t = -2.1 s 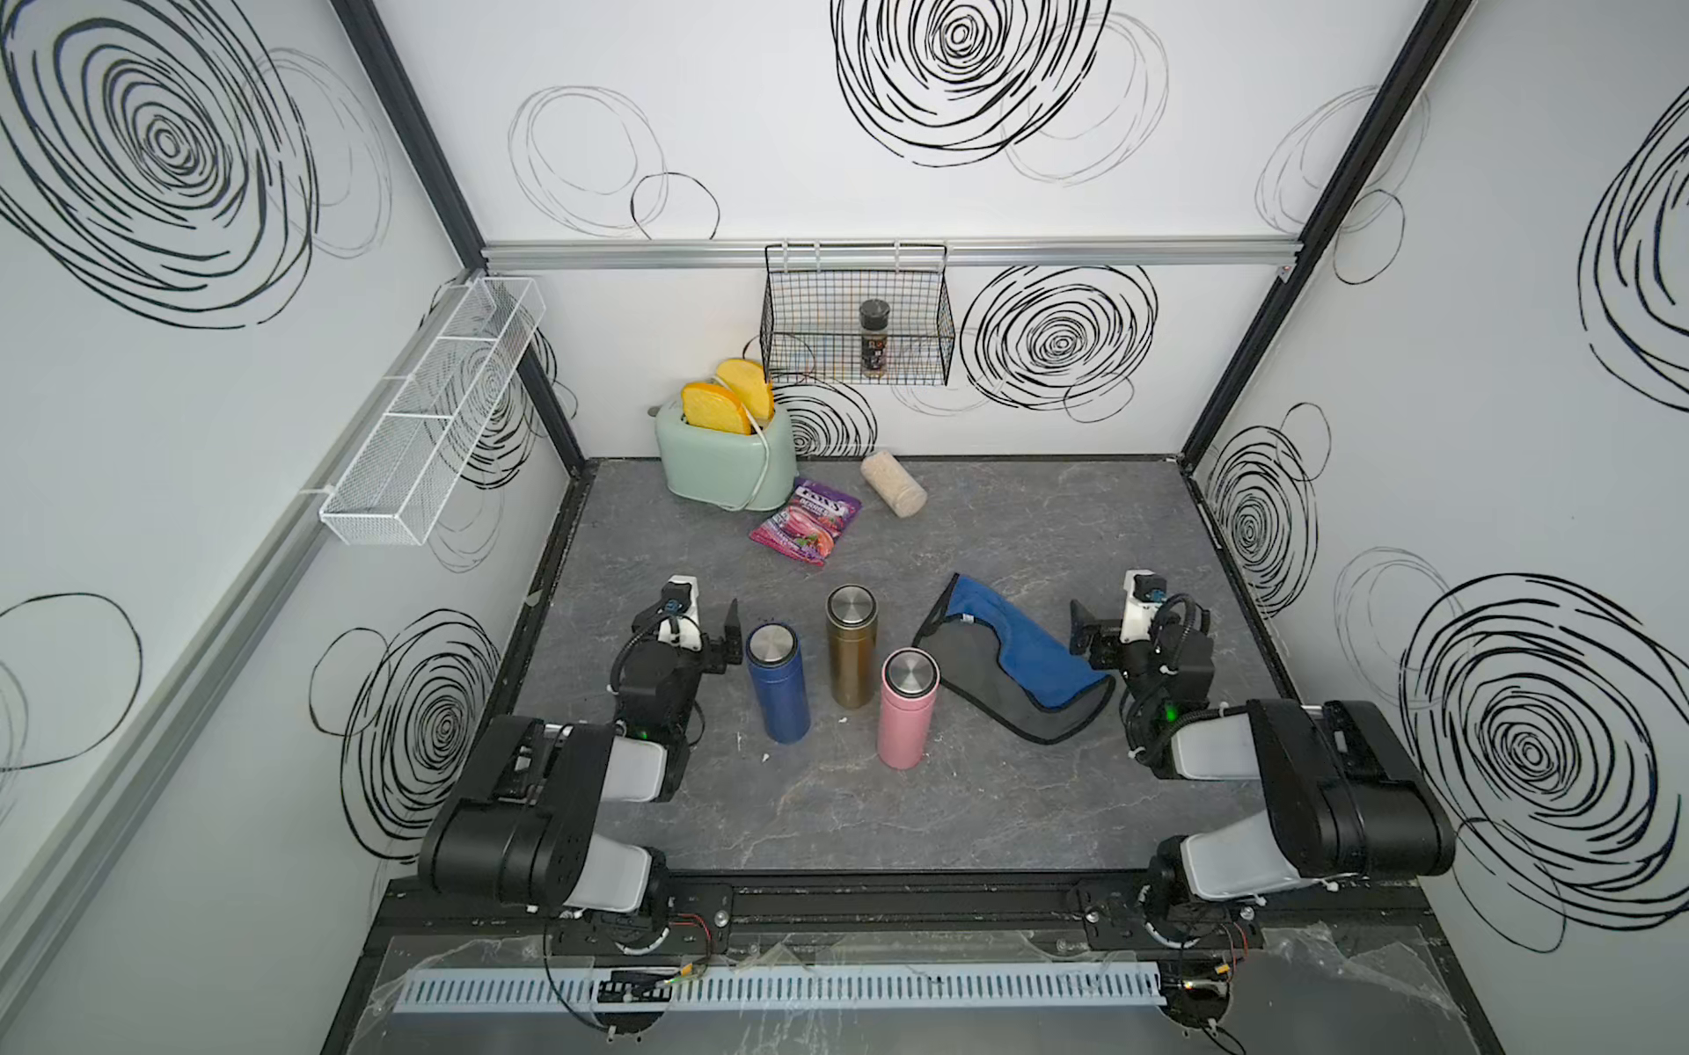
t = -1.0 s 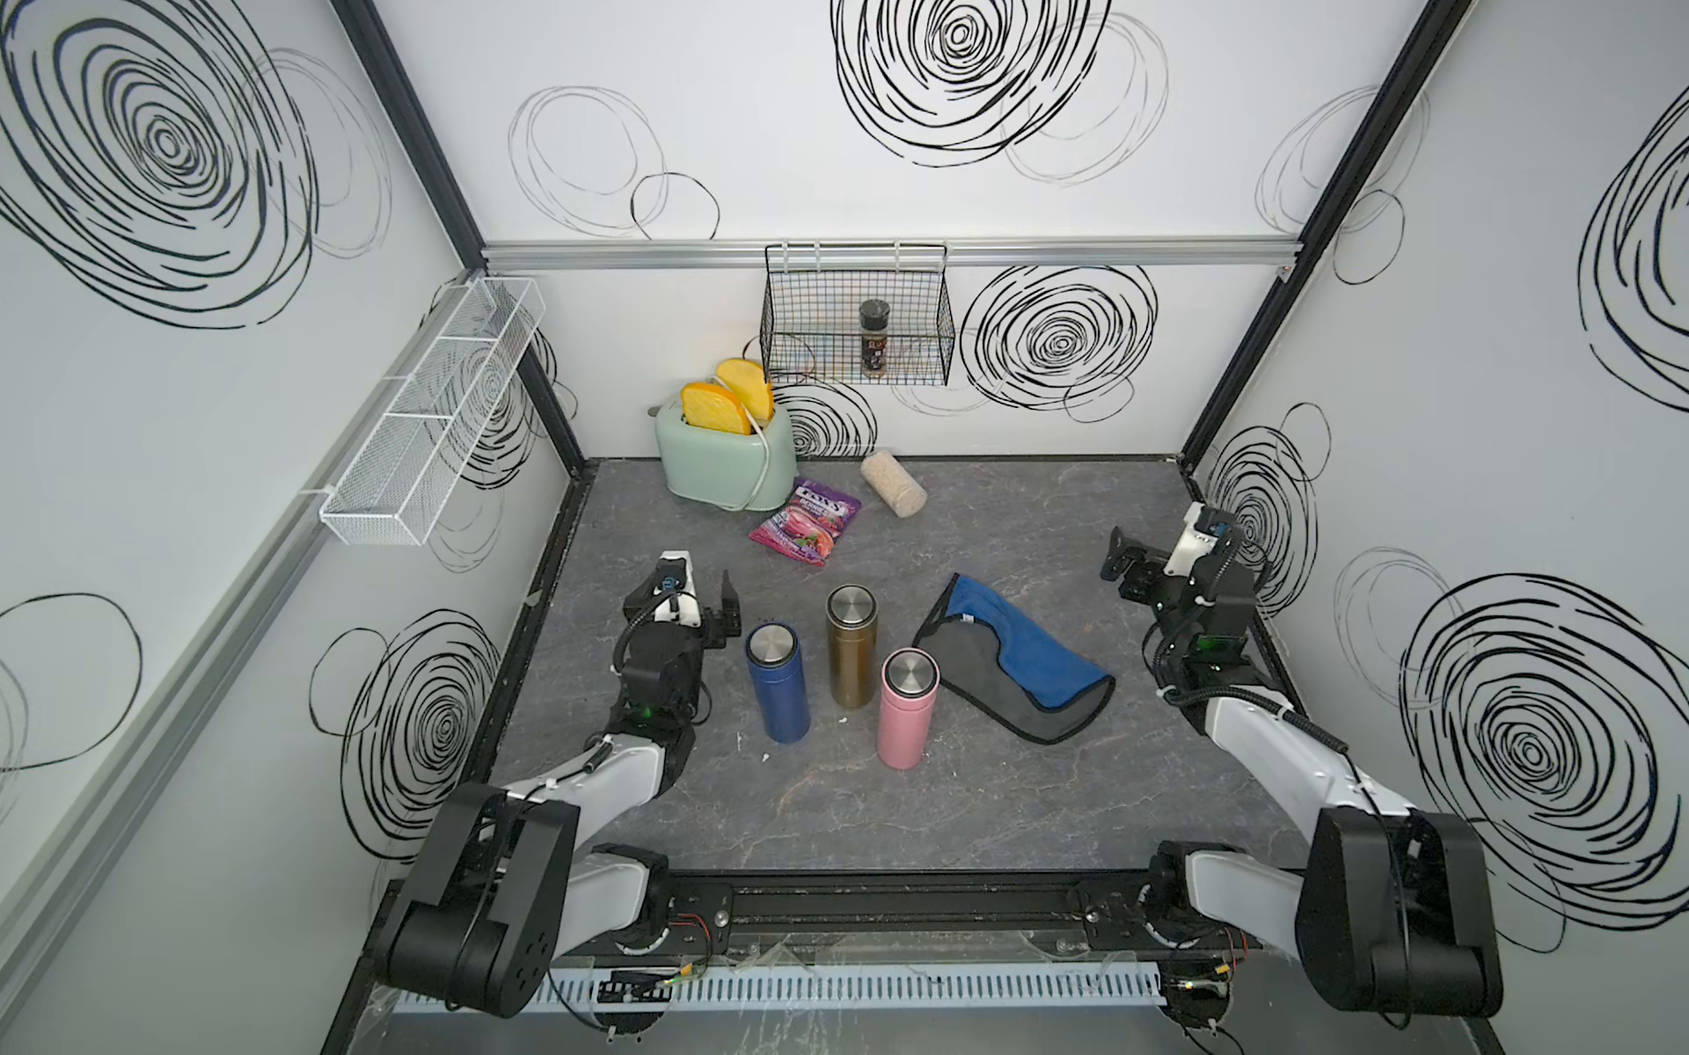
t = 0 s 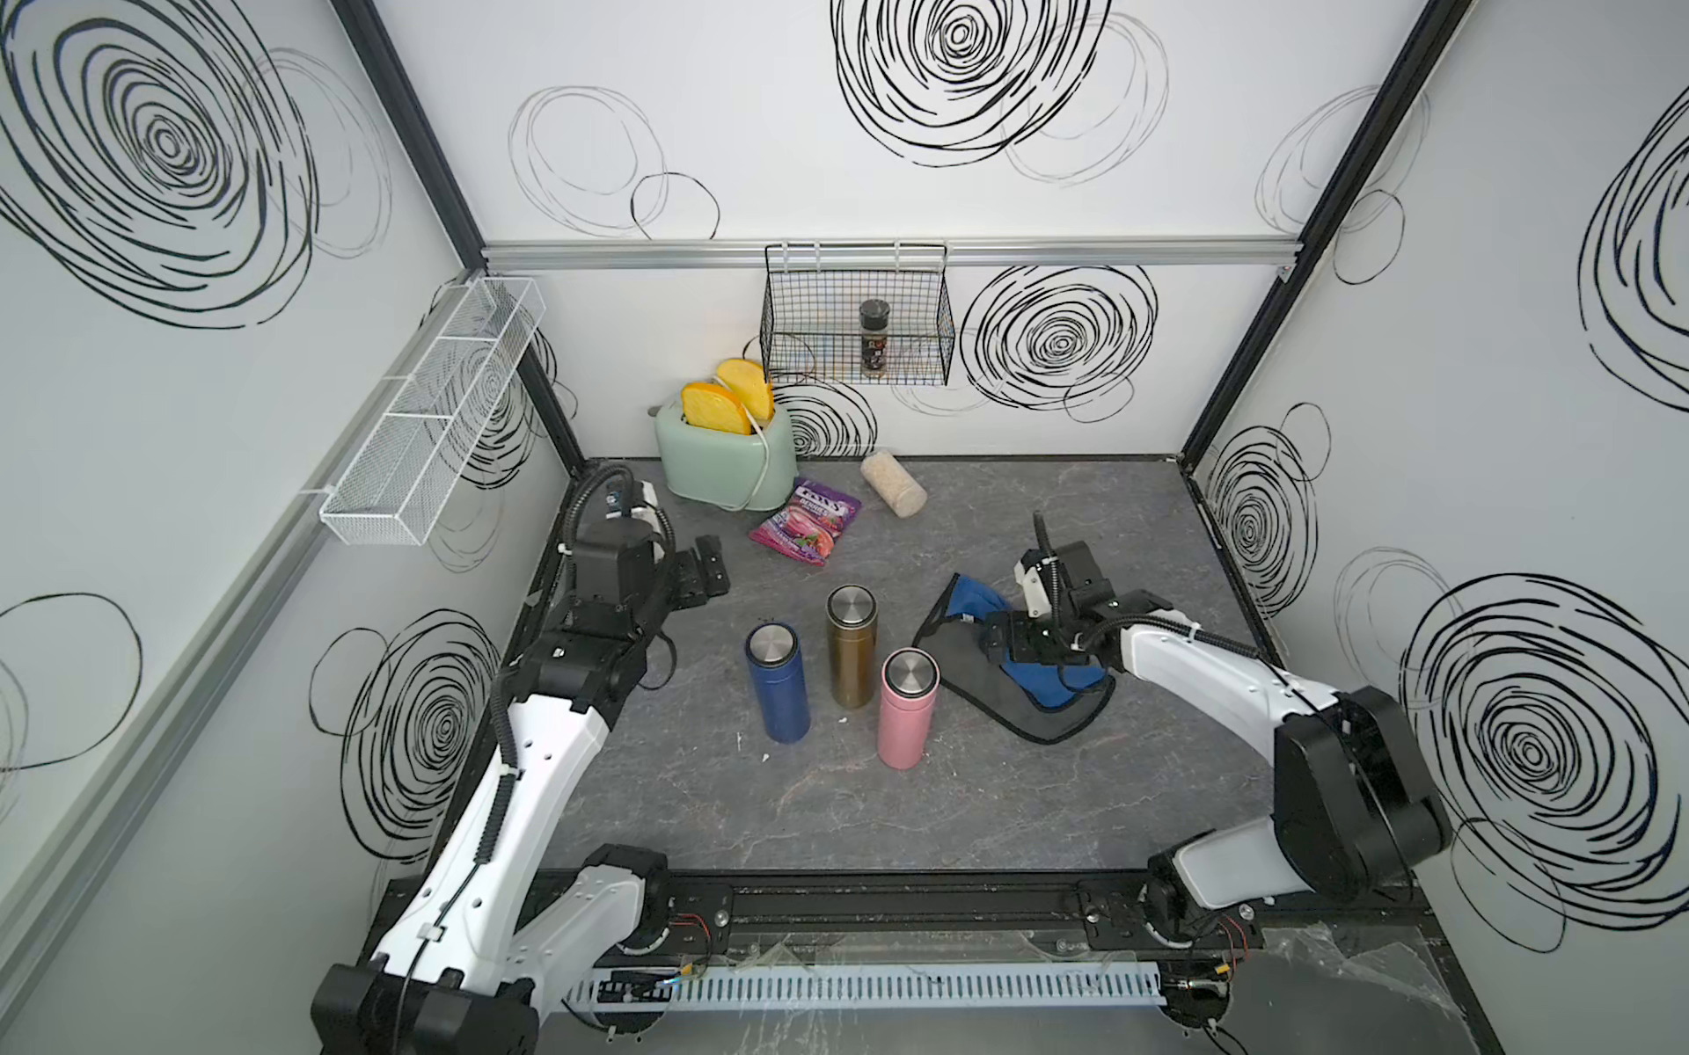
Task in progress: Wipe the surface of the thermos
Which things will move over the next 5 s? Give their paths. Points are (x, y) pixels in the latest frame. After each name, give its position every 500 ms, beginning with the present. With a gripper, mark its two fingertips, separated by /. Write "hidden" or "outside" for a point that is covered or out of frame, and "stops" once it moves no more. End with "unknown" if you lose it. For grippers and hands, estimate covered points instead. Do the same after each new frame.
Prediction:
blue thermos: (778, 683) (778, 683) (778, 683) (778, 683) (778, 683) (781, 685) (783, 682) (770, 659) (755, 647) (748, 626) (749, 593)
blue and grey cloth: (1011, 659) (1011, 659) (1011, 659) (1011, 659) (1007, 654) (1008, 655) (1011, 659) (1009, 659) (1010, 642) (984, 593) (849, 542)
left gripper: (718, 538)/(723, 583) (776, 620)/(768, 667) (794, 644)/(781, 689) (812, 651)/(799, 696) (817, 661)/(799, 700) (817, 667)/(797, 705) (812, 662)/(793, 705) (793, 643)/(772, 690) (773, 637)/(748, 670) (762, 629)/(726, 622) (765, 609)/(722, 576)
right gripper: (979, 620)/(984, 654) (961, 628)/(966, 665) (961, 628)/(966, 667) (975, 634)/(976, 672) (977, 636)/(977, 668) (976, 636)/(979, 668) (976, 634)/(982, 673) (971, 634)/(981, 672) (979, 619)/(987, 648) (982, 571)/(985, 593) (883, 531)/(888, 544)

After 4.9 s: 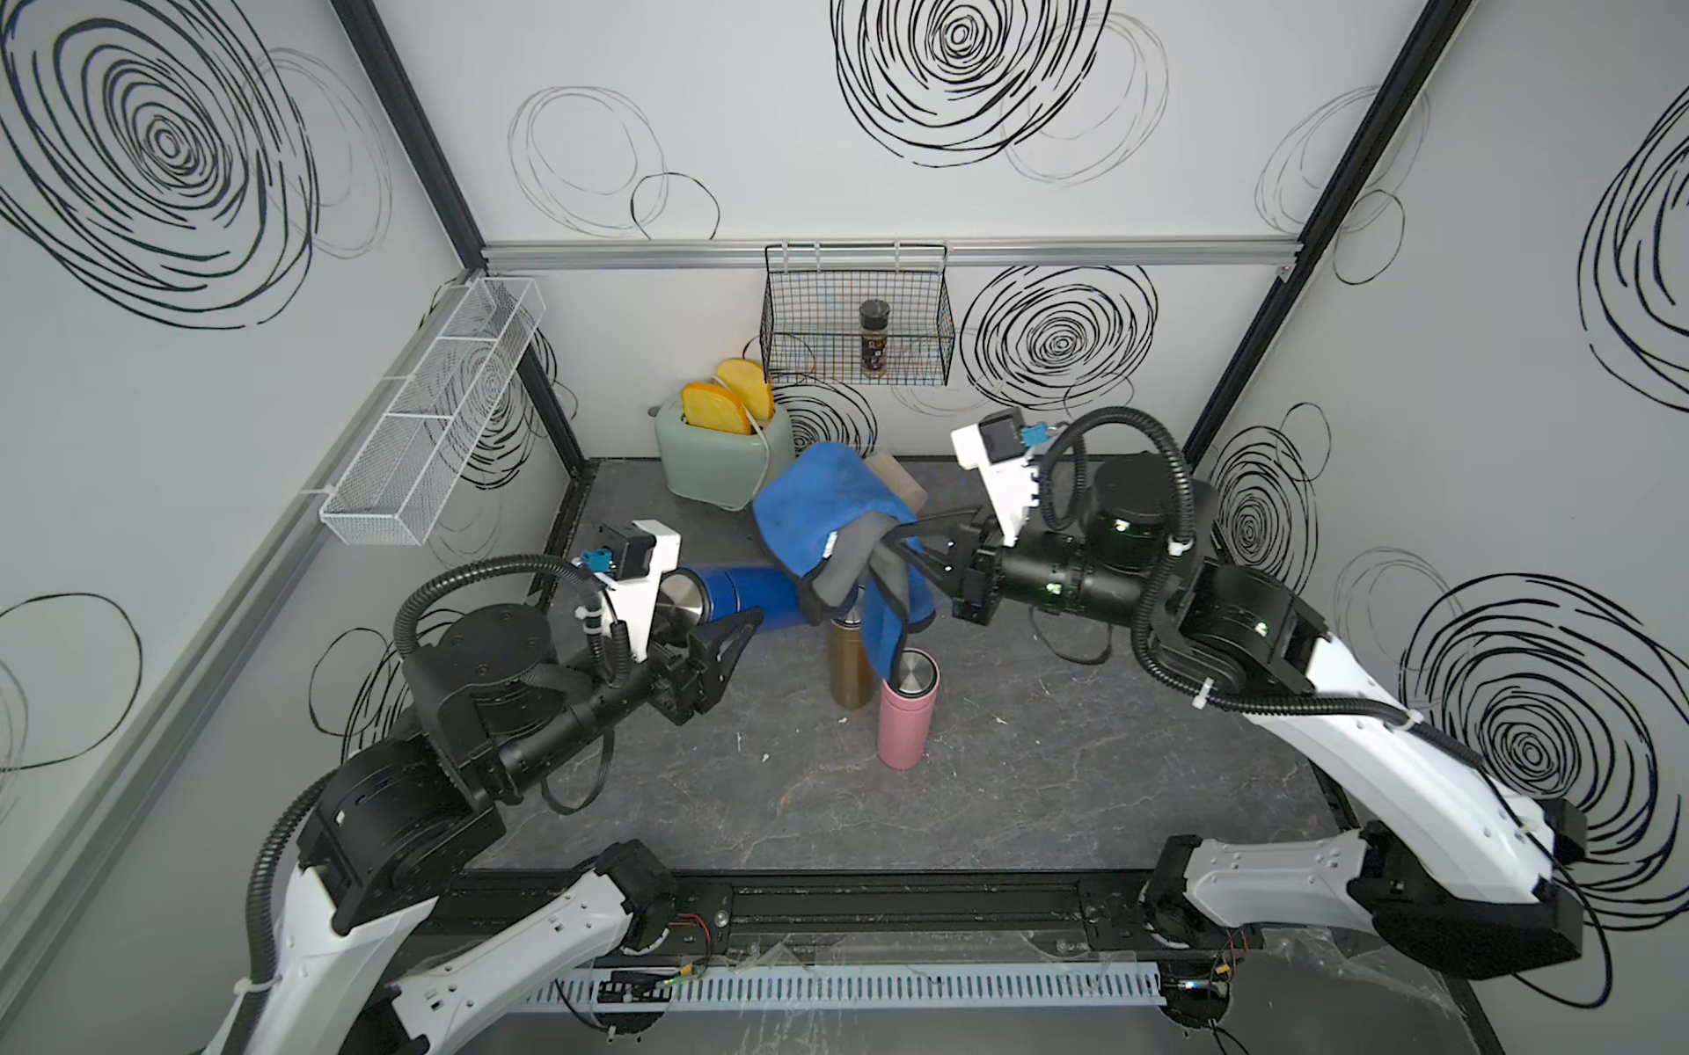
blue thermos: (742, 599) (778, 572) (796, 564) (844, 565) (876, 537) (874, 531) (875, 526) (883, 516) (884, 516) (889, 533) (896, 553)
blue and grey cloth: (844, 541) (868, 549) (842, 564) (925, 568) (920, 541) (914, 543) (945, 588) (945, 625) (919, 565) (908, 583) (901, 627)
left gripper: (760, 612)/(718, 580) (786, 596)/(739, 559) (805, 590)/(764, 549) (848, 580)/(813, 544) (892, 555)/(864, 523) (881, 545)/(856, 516) (884, 515)/(847, 494) (884, 503)/(847, 487) (880, 505)/(847, 485) (878, 516)/(844, 499) (877, 528)/(840, 516)
right gripper: (887, 535)/(892, 549) (866, 512)/(871, 527) (848, 547)/(854, 561) (926, 536)/(931, 551) (918, 518)/(921, 532) (892, 526)/(897, 539) (930, 576)/(933, 592) (936, 595)/(938, 613) (890, 559)/(897, 575) (886, 581)/(896, 594) (895, 622)/(908, 631)

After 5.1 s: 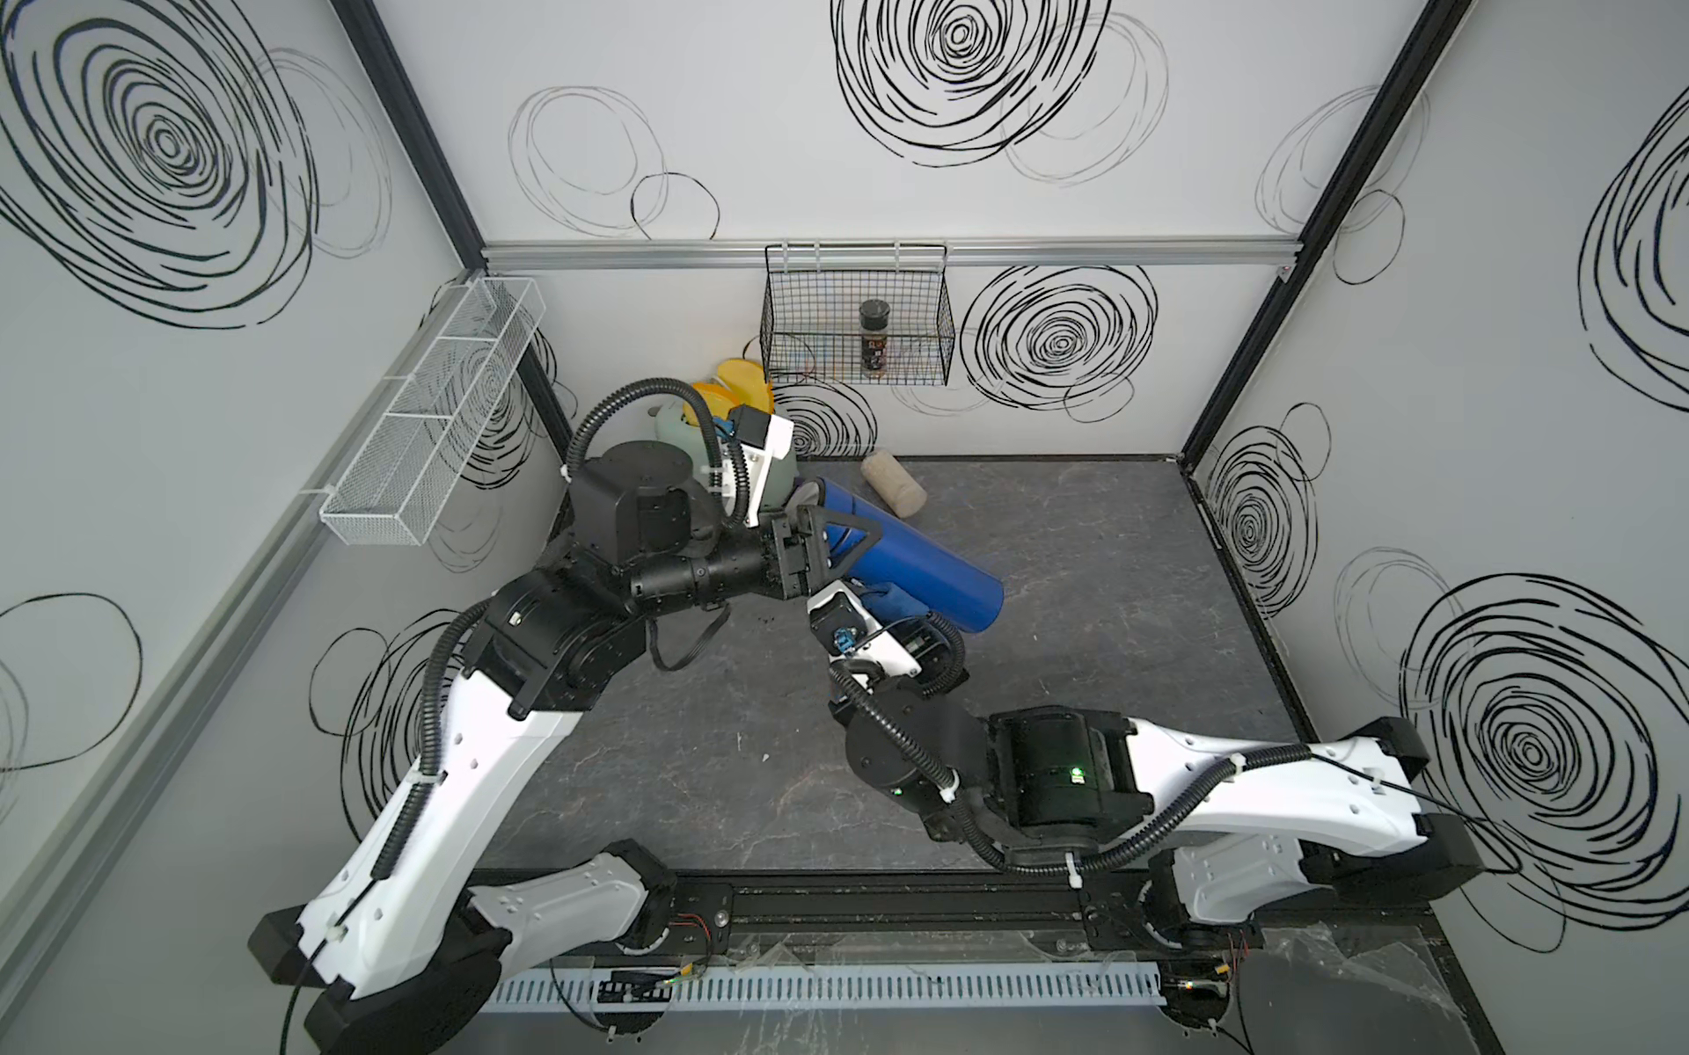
blue thermos: (897, 557) (876, 575) (860, 615) (916, 651) (914, 650) (912, 648) (911, 646) (906, 633) (894, 592) (860, 522) (852, 557)
blue and grey cloth: (900, 636) (908, 617) (947, 572) (955, 549) (938, 543) (920, 538) (902, 533) (901, 561) (955, 562) (926, 601) (913, 615)
left gripper: (876, 530)/(839, 520) (879, 580)/(847, 549) (860, 644)/(823, 591) (866, 649)/(921, 680) (881, 648)/(924, 682) (897, 647)/(926, 684) (913, 646)/(929, 686) (895, 637)/(928, 672) (890, 589)/(900, 612) (879, 533)/(842, 501) (860, 551)/(823, 525)
right gripper: (897, 630)/(911, 638) (897, 570)/(903, 586) (921, 543)/(926, 557) (932, 525)/(937, 538) (917, 525)/(922, 539) (902, 525)/(907, 540) (887, 525)/(892, 541) (900, 566)/(907, 579) (931, 560)/(937, 574) (884, 609)/(892, 622) (903, 620)/(916, 625)

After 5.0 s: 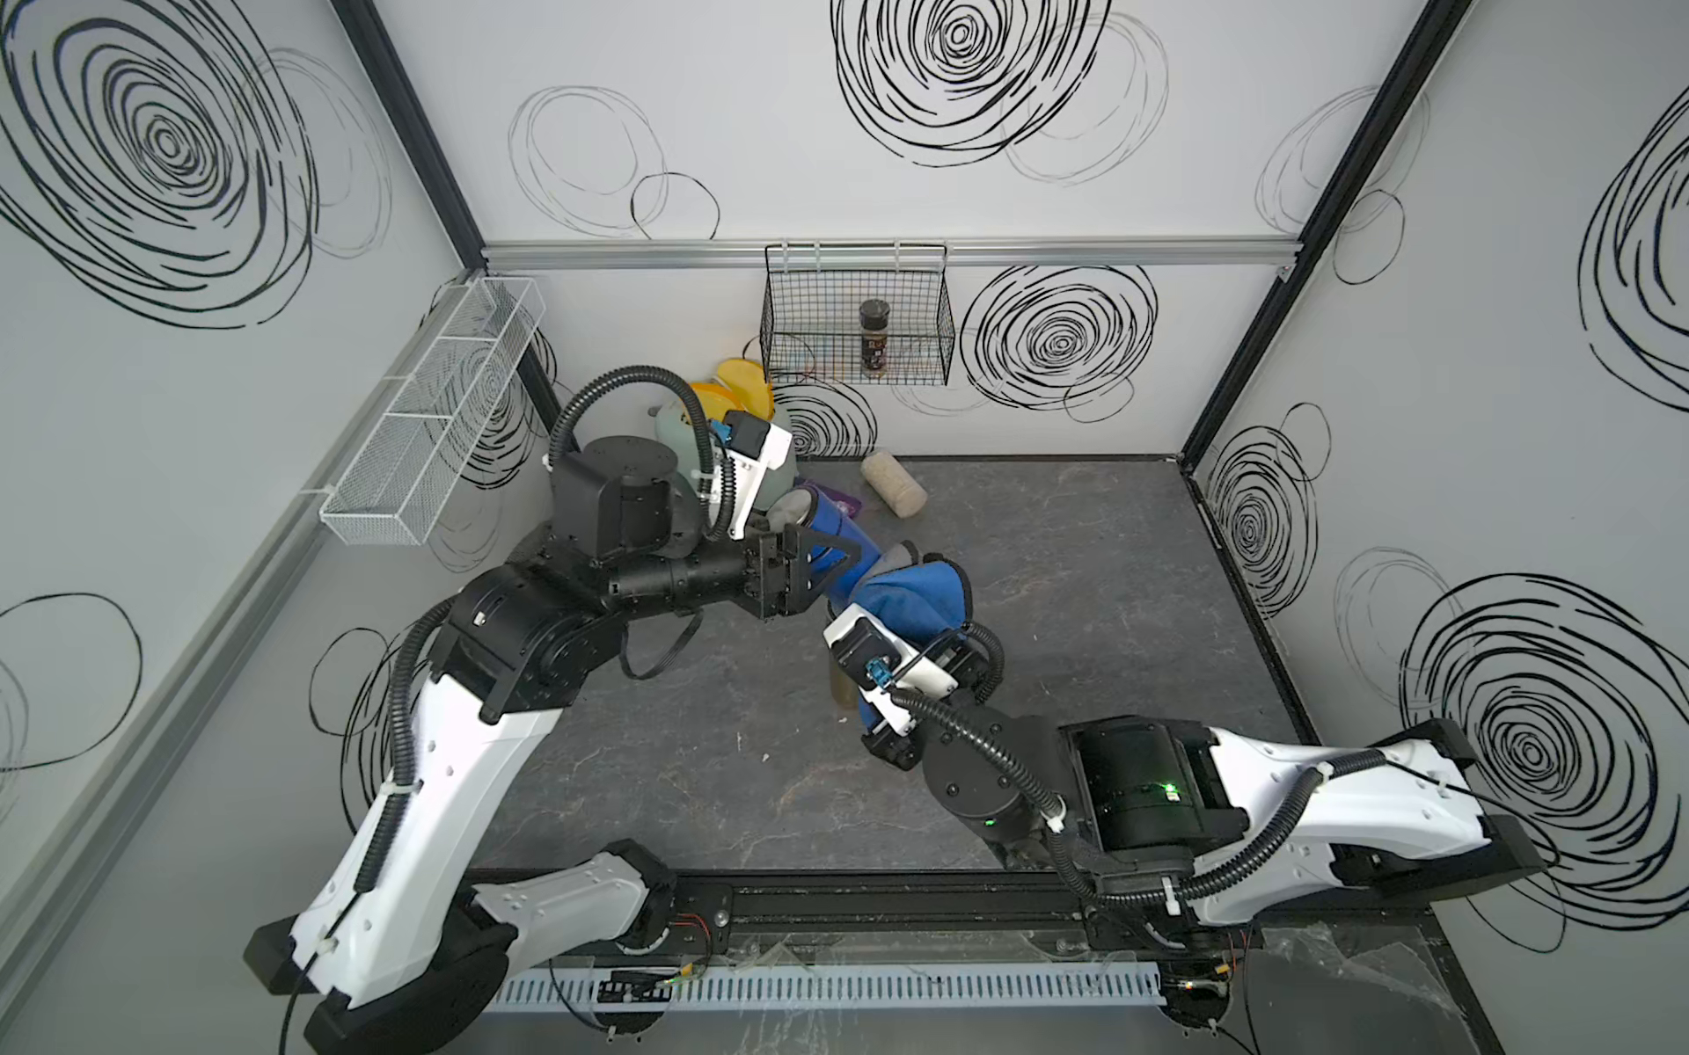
blue thermos: (852, 557) (837, 559) (843, 589) (845, 613) (847, 604) (686, 564) (707, 670) (734, 659) (748, 649) stops
blue and grey cloth: (913, 615) (871, 620) (894, 626) (961, 573) (866, 557) (863, 588) (826, 609) (829, 604) (840, 607) (845, 605) (859, 607)
left gripper: (860, 551)/(823, 525) (839, 554)/(802, 530) (836, 571)/(797, 552) (842, 611)/(804, 580) (866, 641)/(821, 596) (718, 580)/(668, 557) (728, 657)/(681, 665) (757, 657)/(707, 657) (774, 646)/(724, 646) (779, 636)/(727, 641) (782, 635)/(727, 645)
right gripper: (903, 620)/(916, 625) (860, 622)/(874, 628) (882, 610)/(895, 618) (947, 549)/(952, 562) (863, 551)/(868, 564) (860, 559)/(866, 572) (823, 578)/(829, 591) (831, 572)/(837, 586) (847, 569)/(852, 582) (852, 567)/(857, 580) (869, 567)/(874, 580)

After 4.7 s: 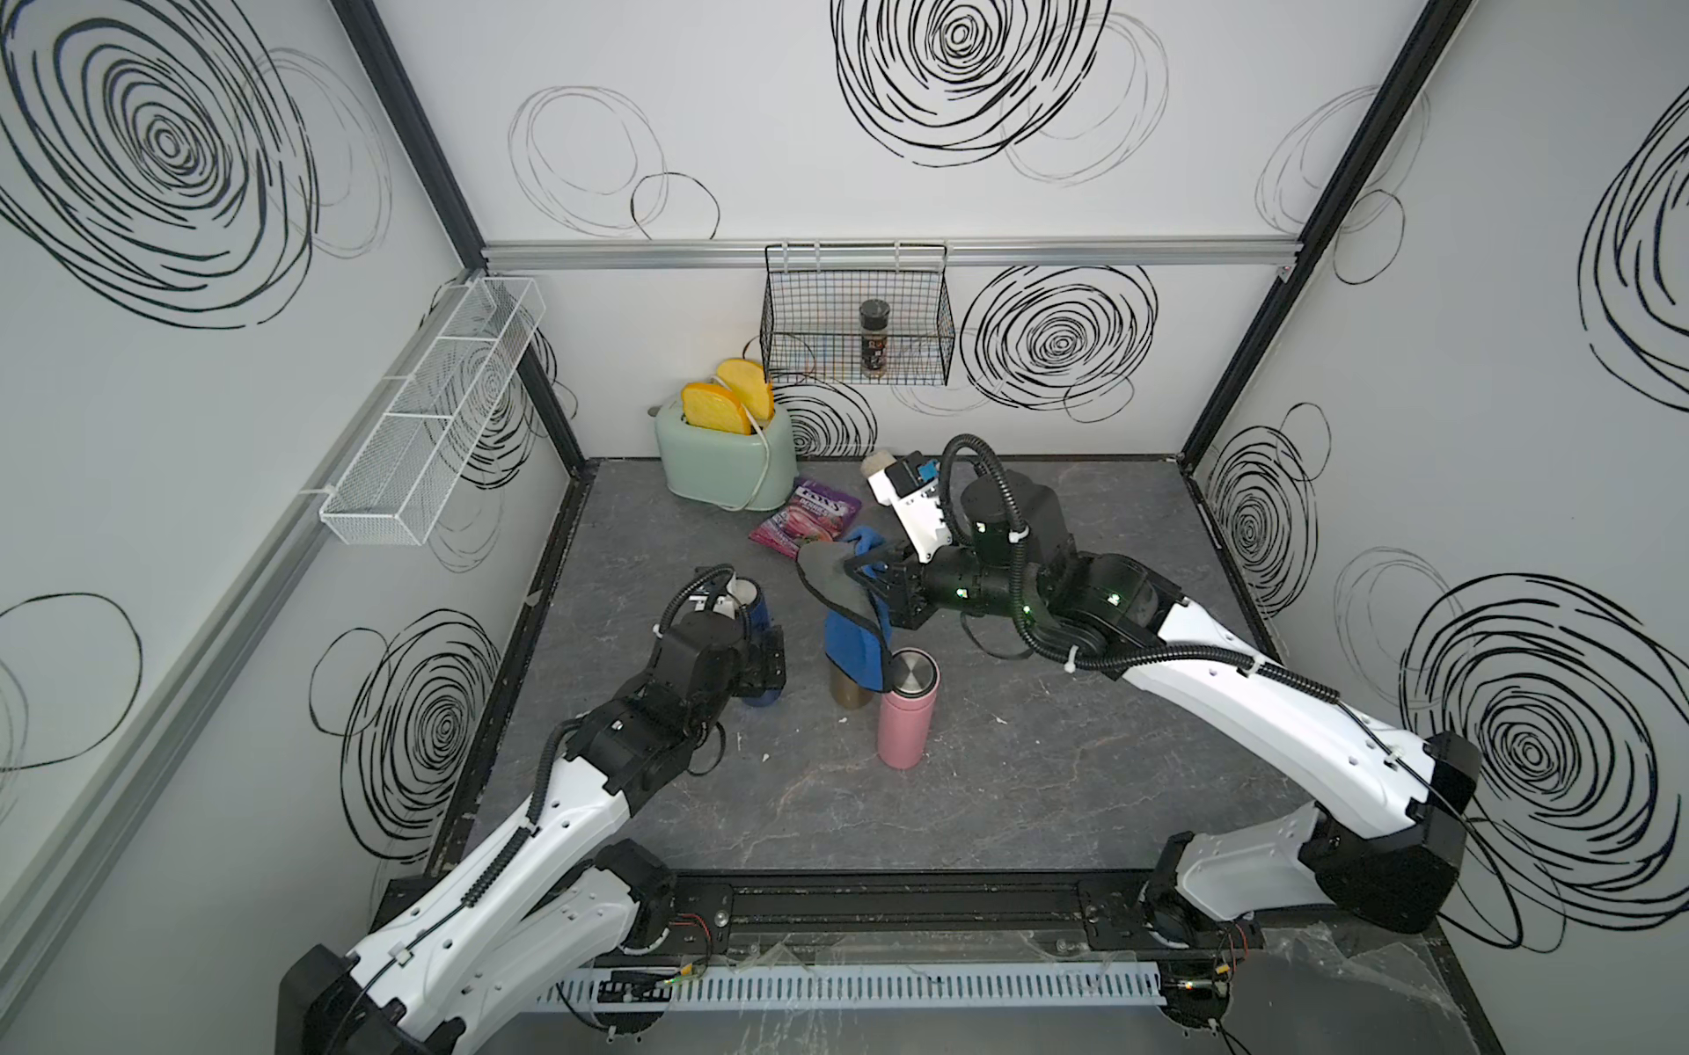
blue thermos: (752, 641) (750, 651) (750, 655) (753, 651) (755, 651) (756, 644) (769, 646) (794, 668) (796, 679) stops
blue and grey cloth: (847, 604) (867, 609) (879, 612) (878, 611) (874, 612) (859, 593) (828, 576) (783, 572) (784, 586) (788, 599) (792, 612)
left gripper: (781, 633)/(728, 641) (783, 636)/(727, 648) (782, 637)/(725, 651) (777, 630)/(723, 649) (778, 622)/(723, 646) (777, 616)/(728, 646) (789, 628)/(742, 650) (818, 670)/(769, 659) (823, 686)/(773, 664) stops
right gripper: (855, 567)/(860, 580) (878, 567)/(883, 580) (892, 566)/(897, 579) (892, 563)/(897, 577) (889, 562)/(895, 575) (870, 548)/(876, 561) (828, 540)/(833, 553) (762, 561)/(767, 575) (764, 589)/(769, 602) (779, 599)/(784, 612) (794, 609)/(800, 622)

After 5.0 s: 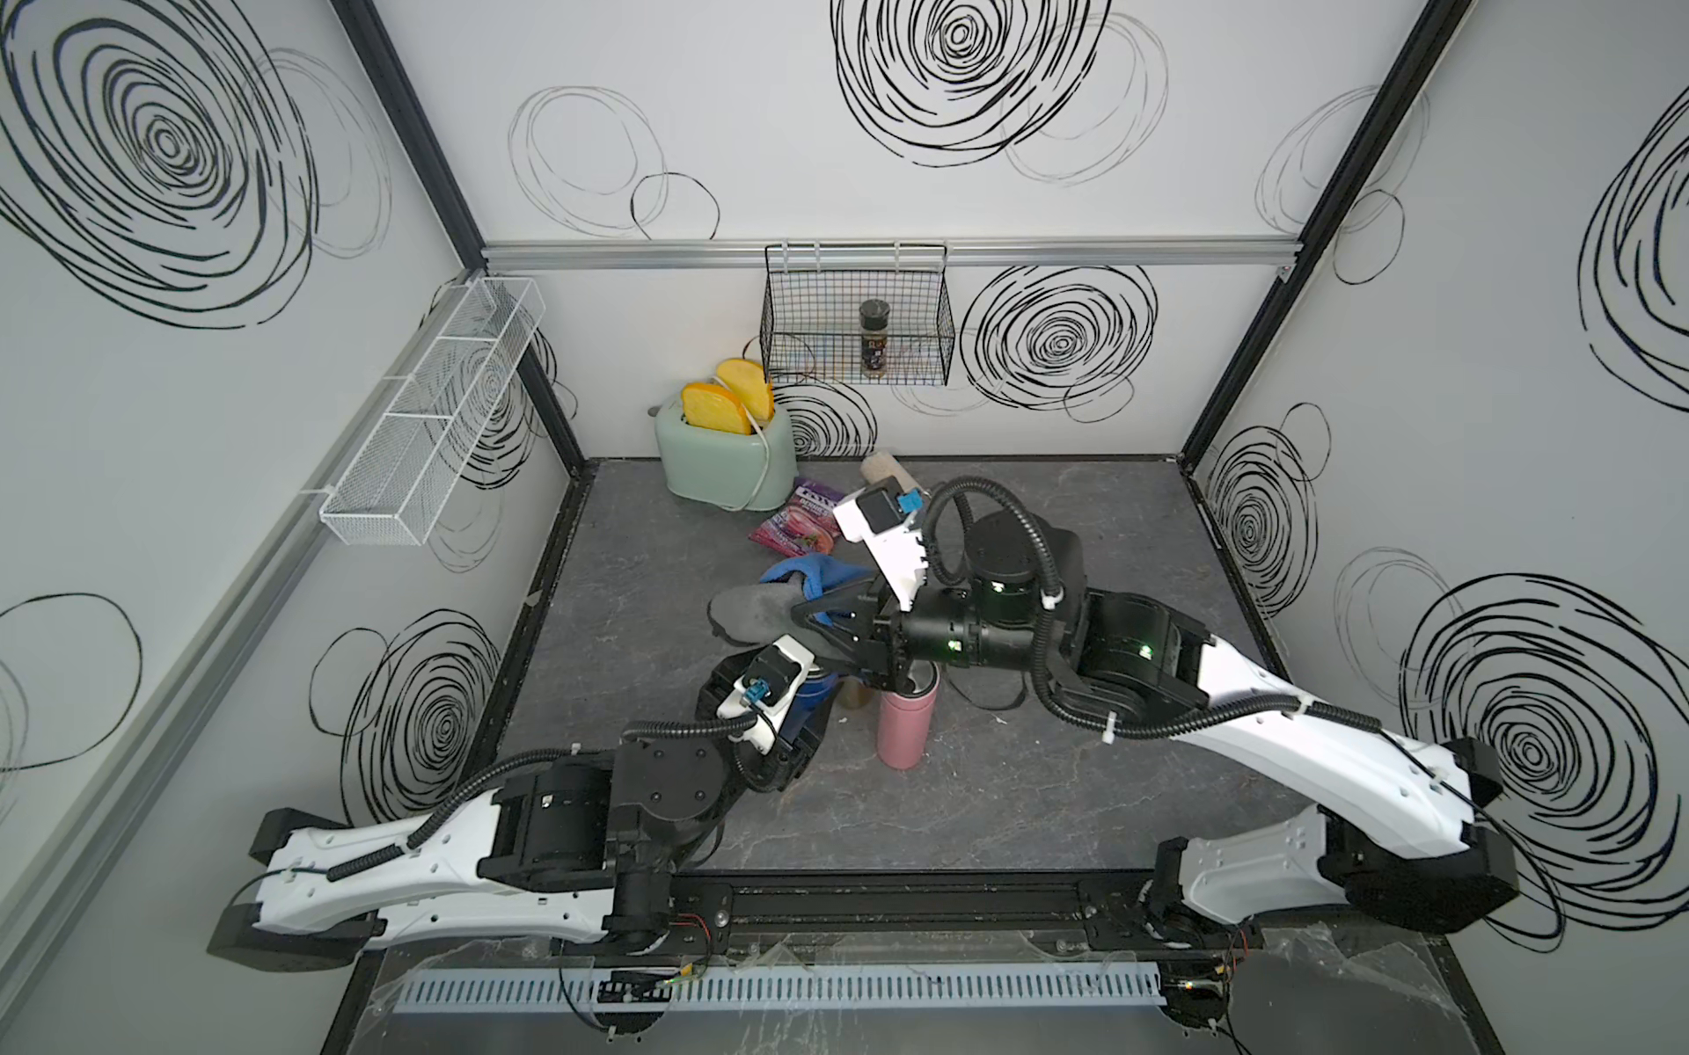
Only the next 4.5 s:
blue thermos: (794, 691) (791, 683) (776, 676) (732, 646) (681, 609) (718, 543) (745, 495) (735, 516) (725, 537) (717, 545)
blue and grey cloth: (792, 612) (787, 599) (794, 615) (828, 660) (839, 686) (830, 670) (823, 660) (821, 675) (819, 691) (833, 658)
left gripper: (829, 694)/(773, 670) (824, 687)/(768, 665) (808, 680)/(751, 661) (768, 632)/(708, 646) (707, 586)/(652, 583) (744, 518)/(691, 527) (770, 467)/(720, 486) (755, 483)/(706, 504) (739, 498)/(692, 521) (732, 505)/(685, 527)
right gripper: (794, 609)/(800, 622) (790, 589)/(795, 602) (802, 596)/(808, 609) (846, 628)/(852, 641) (821, 649)/(826, 662) (834, 634)/(839, 647) (844, 624)/(849, 637) (841, 633)/(846, 646) (837, 642)/(842, 655) (837, 618)/(842, 631)

